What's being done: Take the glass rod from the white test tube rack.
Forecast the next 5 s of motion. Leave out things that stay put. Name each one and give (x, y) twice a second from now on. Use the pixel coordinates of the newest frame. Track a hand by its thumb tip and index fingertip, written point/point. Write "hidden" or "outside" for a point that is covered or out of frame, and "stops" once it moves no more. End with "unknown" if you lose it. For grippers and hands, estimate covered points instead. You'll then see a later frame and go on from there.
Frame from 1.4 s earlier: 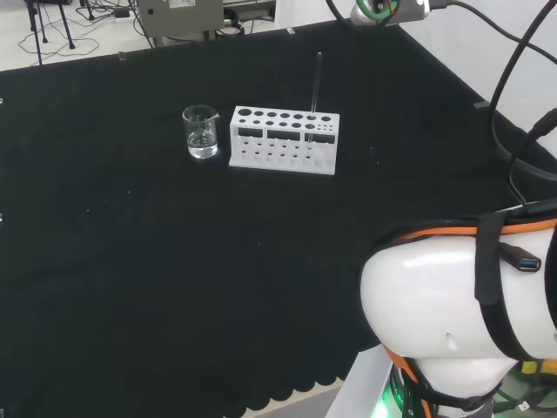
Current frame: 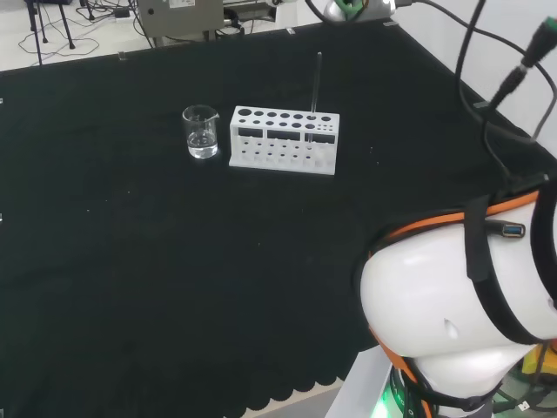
five-fingered robot hand: outside outside outside outside (313, 11)/(304, 8) (310, 23)/(300, 18) (308, 37)/(297, 32) (309, 51)/(298, 46) (308, 65)/(298, 60) (309, 76)/(299, 71) (313, 76)/(304, 71)

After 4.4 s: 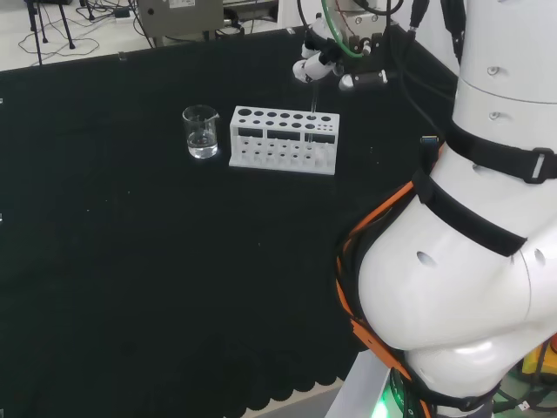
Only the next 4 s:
clear glass rod: (314, 104) (314, 104) (314, 104) (315, 97) (315, 80) (316, 63) (315, 43) (312, 37) (307, 35)
five-fingered robot hand: (308, 76)/(298, 71) (312, 76)/(303, 71) (316, 76)/(308, 72) (318, 71)/(310, 67) (318, 59)/(309, 55) (318, 47)/(308, 42) (315, 30)/(305, 25) (312, 24)/(301, 19) (307, 20)/(297, 16)

